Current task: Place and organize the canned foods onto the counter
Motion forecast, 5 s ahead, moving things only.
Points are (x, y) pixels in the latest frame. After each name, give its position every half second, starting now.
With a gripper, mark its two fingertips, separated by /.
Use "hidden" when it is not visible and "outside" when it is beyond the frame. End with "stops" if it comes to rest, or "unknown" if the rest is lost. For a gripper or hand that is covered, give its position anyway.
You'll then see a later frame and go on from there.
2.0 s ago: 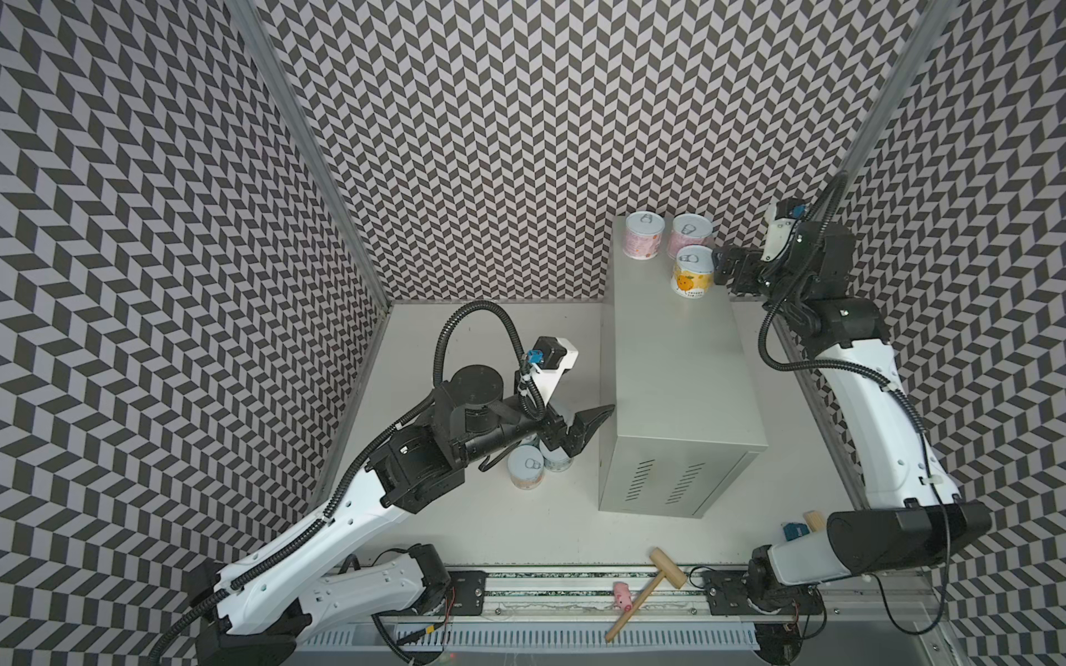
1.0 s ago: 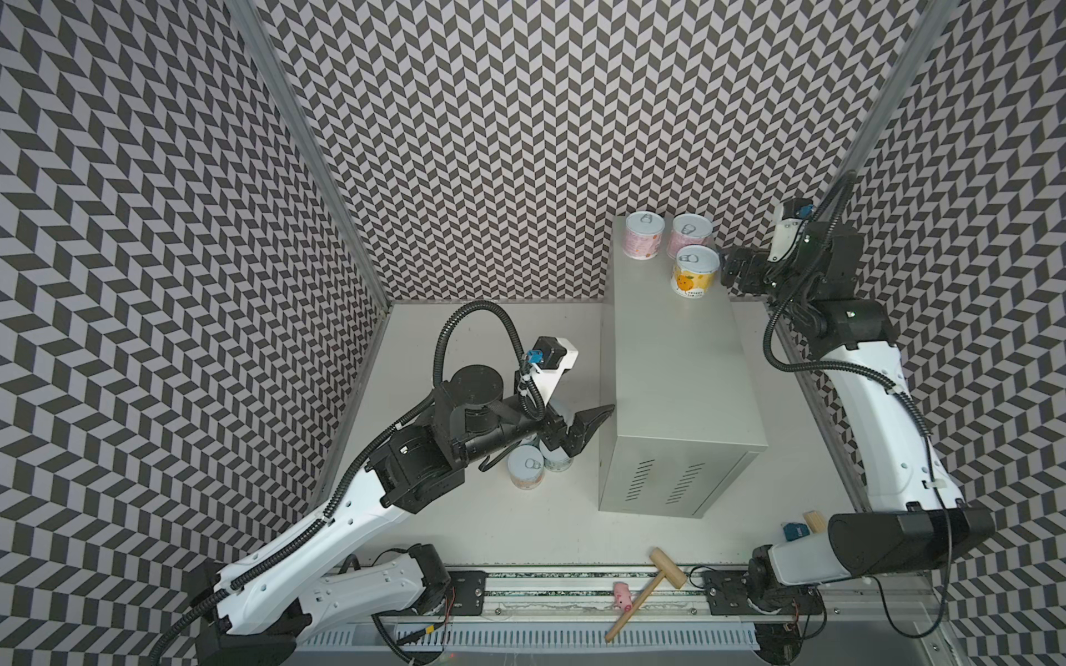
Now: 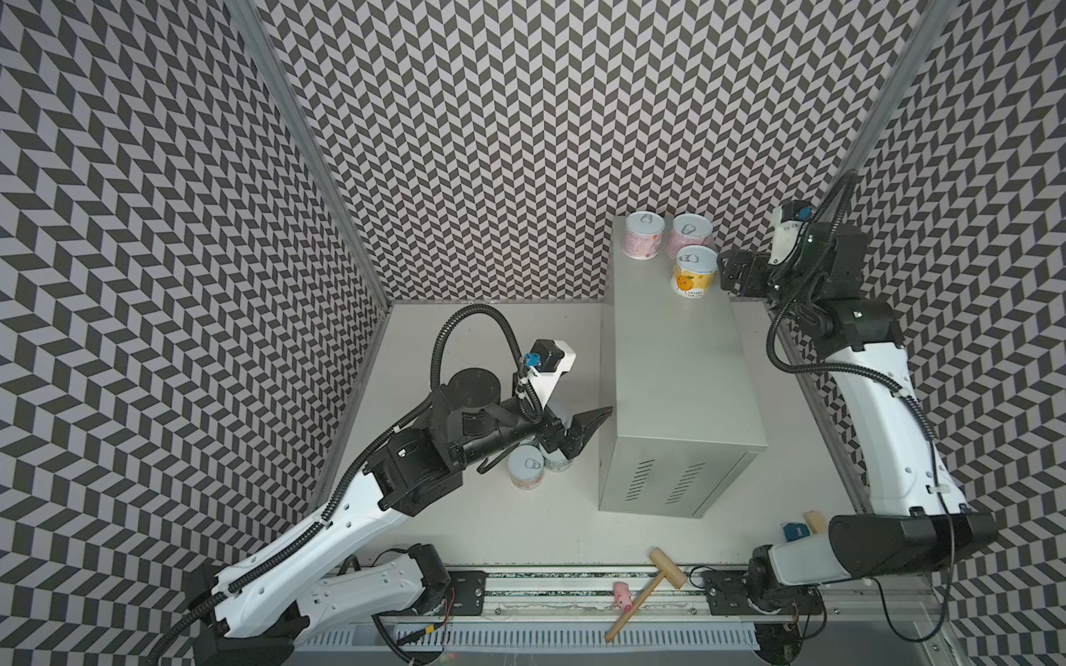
robot's right gripper: (722, 258)/(771, 259) (723, 257)/(771, 257) (717, 251)/(763, 251) (717, 254)/(763, 254) (720, 253)/(768, 252) (721, 252)/(768, 252) (720, 244)/(766, 241) (694, 294)/(737, 282) (682, 313)/(710, 309) (683, 298)/(710, 297) (681, 294)/(710, 293)

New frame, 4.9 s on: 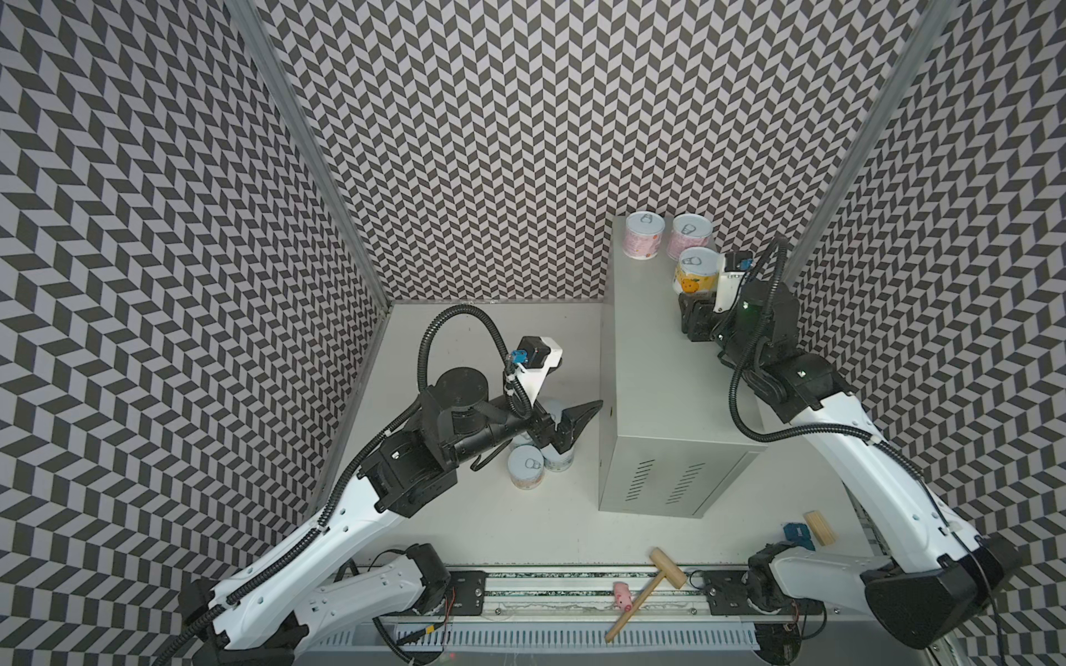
robot's left gripper: (564, 363)/(602, 404) (563, 363)/(601, 404) (563, 362)/(601, 403) (562, 362)/(601, 403) (562, 362)/(601, 403) (562, 362)/(601, 403) (562, 362)/(601, 403) (534, 366)/(580, 387) (497, 397)/(543, 397) (501, 448)/(544, 446) (506, 468)/(551, 469)
robot's right gripper: (681, 295)/(710, 294) (683, 292)/(711, 292) (683, 290)/(712, 290) (683, 286)/(713, 287) (683, 284)/(712, 284) (683, 282)/(714, 283) (680, 298)/(727, 295) (722, 238)/(778, 230) (615, 324)/(651, 292) (575, 382)/(608, 337) (579, 377)/(615, 332)

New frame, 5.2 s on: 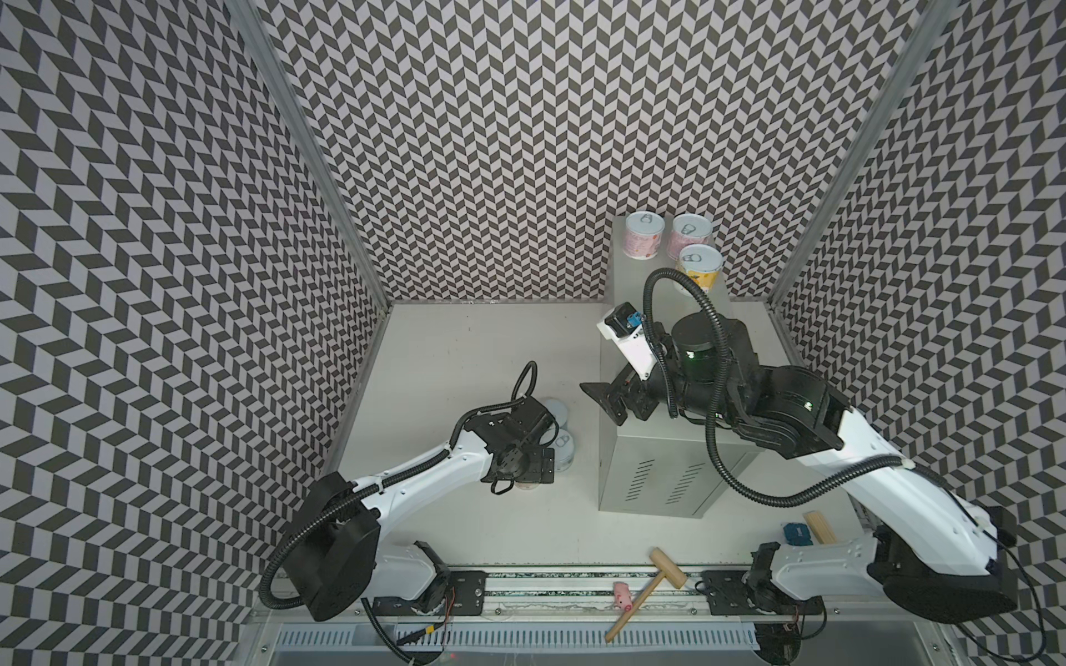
orange-labelled can: (526, 466) (526, 466) (526, 466) hidden (537, 365) (563, 357) (571, 364) (570, 365) (583, 365) (618, 370) (644, 373)
robot's left gripper: (502, 471)/(547, 472) (504, 473)/(543, 475) (508, 464)/(539, 465) (500, 427)/(534, 429) (521, 357)/(556, 368) (548, 349)/(579, 370) (560, 355)/(589, 378) (561, 352)/(590, 376) (562, 350)/(592, 375) (558, 334)/(595, 377) (593, 346)/(622, 392)
robot's right gripper: (584, 383)/(619, 339) (585, 388)/(619, 343) (582, 395)/(615, 351) (590, 390)/(625, 348) (654, 373)/(698, 336) (635, 409)/(666, 354) (587, 412)/(613, 351) (563, 391)/(590, 342) (568, 382)/(593, 341) (591, 389)/(619, 352) (632, 398)/(661, 367)

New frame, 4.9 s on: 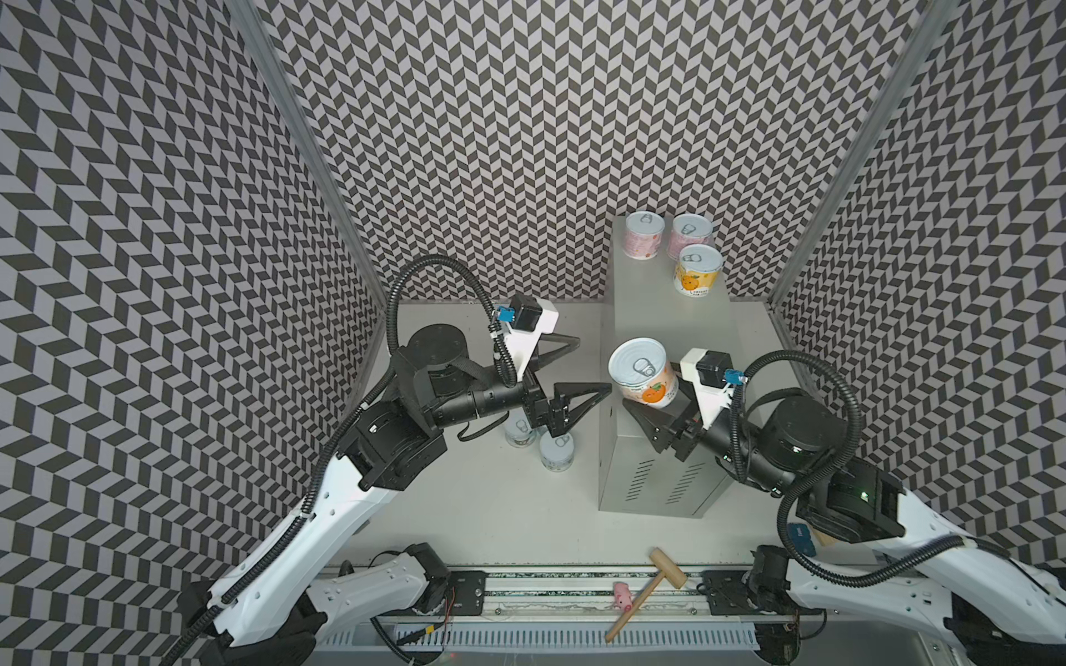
orange-labelled can: (643, 373) (648, 373) (649, 376) (648, 375) (638, 333) (642, 310) (654, 299) (650, 298) (649, 298) (649, 297) (652, 289)
robot's left gripper: (581, 344)/(611, 388) (628, 354)/(655, 403) (645, 345)/(669, 384) (652, 348)/(673, 383) (636, 310)/(667, 335) (626, 286)/(659, 305) (640, 278)/(674, 299) (634, 275)/(677, 304) (619, 291)/(657, 319) (627, 295)/(660, 319) (630, 286)/(661, 307)
robot's right gripper: (627, 397)/(656, 365) (628, 401)/(654, 372) (629, 404)/(654, 374) (628, 403)/(653, 374) (637, 373)/(683, 344) (683, 300)/(740, 285) (699, 303)/(754, 288) (717, 319)/(774, 303) (704, 343)/(756, 323) (721, 344)/(777, 331) (733, 353)/(792, 343)

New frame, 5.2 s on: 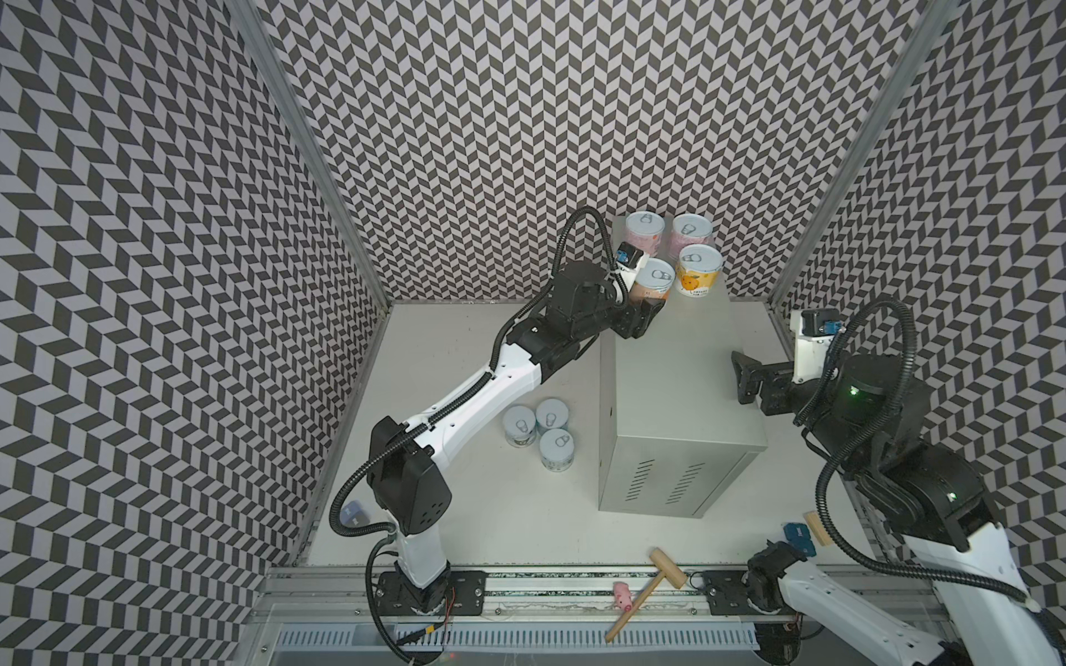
robot's left gripper: (631, 281)/(660, 300) (628, 272)/(658, 290) (629, 267)/(659, 285) (632, 266)/(662, 284) (630, 264)/(663, 284) (620, 271)/(660, 296) (568, 274)/(616, 291) (533, 330)/(579, 350) (531, 337)/(576, 361) stops
robot's right gripper: (737, 353)/(796, 344) (736, 355)/(795, 345) (736, 356)/(795, 346) (737, 356)/(797, 347) (736, 357)/(795, 348) (734, 357)/(792, 347) (714, 343)/(769, 334) (738, 304)/(787, 306) (718, 294)/(761, 296) (715, 288)/(756, 290) (719, 281)/(761, 283)

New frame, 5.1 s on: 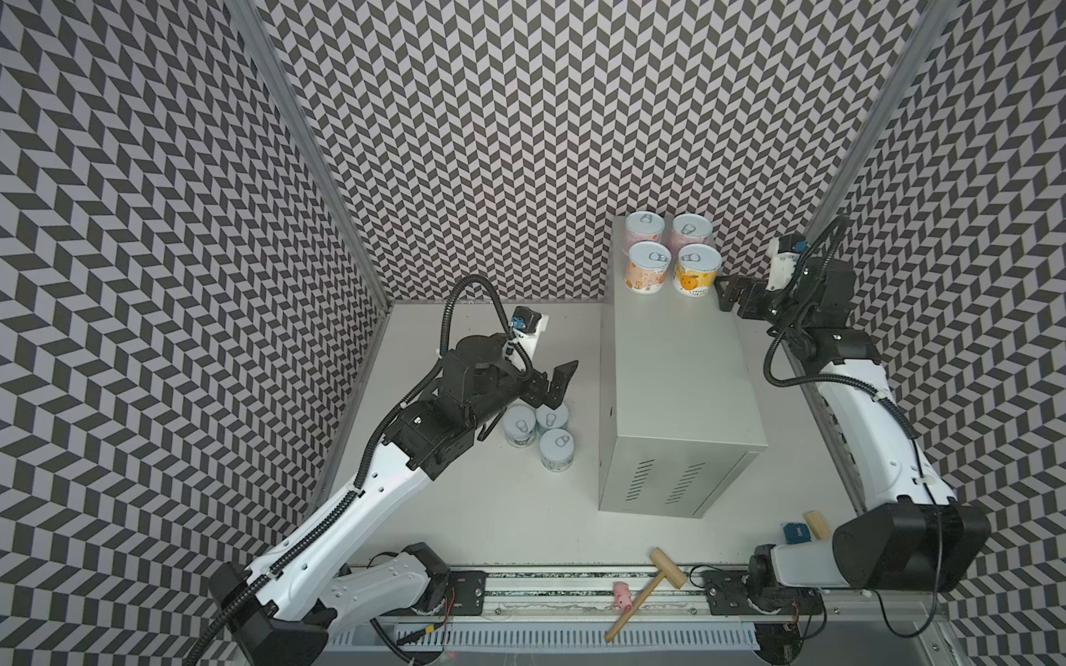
pale blue can: (520, 426) (520, 426) (520, 426) (520, 426) (520, 426) (520, 426) (520, 426) hidden hidden hidden (538, 341)
robot's left gripper: (532, 338)/(576, 363) (532, 338)/(576, 363) (531, 338)/(576, 362) (517, 373)/(562, 385) (494, 421)/(537, 416) (491, 458)/(532, 449) (495, 452)/(535, 446) (502, 433)/(541, 430) (502, 429)/(532, 427) (488, 406)/(521, 406) (514, 342)/(549, 356)
robot's right gripper: (718, 280)/(759, 282) (714, 279)/(754, 280) (720, 279)/(761, 281) (719, 277)/(771, 271) (630, 350)/(673, 314) (605, 368)/(644, 326) (592, 384)/(628, 339) (593, 389)/(627, 345) (596, 393)/(630, 349) (625, 379)/(668, 340) (697, 368)/(754, 349)

